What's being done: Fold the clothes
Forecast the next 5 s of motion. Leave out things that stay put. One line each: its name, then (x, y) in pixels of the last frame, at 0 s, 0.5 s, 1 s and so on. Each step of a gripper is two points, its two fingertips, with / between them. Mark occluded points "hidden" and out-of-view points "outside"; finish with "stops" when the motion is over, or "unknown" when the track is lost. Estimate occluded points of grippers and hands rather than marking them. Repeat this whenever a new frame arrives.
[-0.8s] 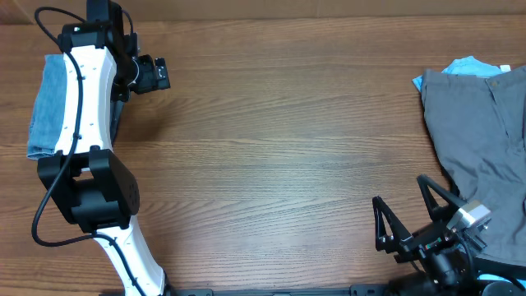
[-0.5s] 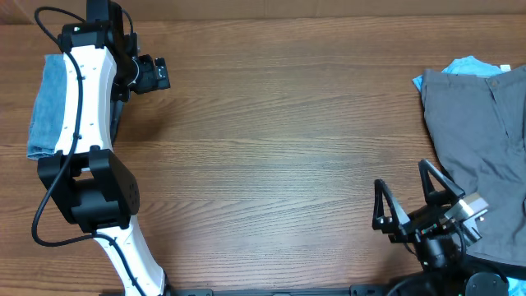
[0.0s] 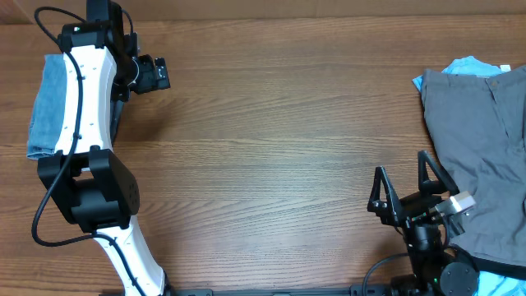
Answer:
robot's left gripper: (127, 96)/(166, 86) (127, 96)/(166, 86) (127, 96)/(166, 86) (127, 96)/(166, 86) (127, 96)/(166, 86) (127, 96)/(166, 86) (127, 96)/(166, 86) (92, 64)/(150, 57) (2, 175)/(91, 175) (33, 282)/(112, 280) (88, 267)/(148, 264)
robot's right gripper: (379, 166)/(419, 152) (384, 160)/(423, 156) (376, 166)/(413, 166) (376, 166)/(413, 166) (376, 166)/(413, 166) (379, 166)/(421, 165) stops

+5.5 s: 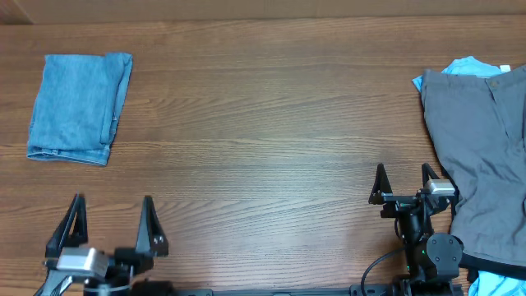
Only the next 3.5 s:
robot's left gripper: (79, 193)/(142, 193) (100, 163)/(157, 164) (126, 167)/(172, 164) (123, 179)/(167, 170) (127, 178)/(171, 170) stops

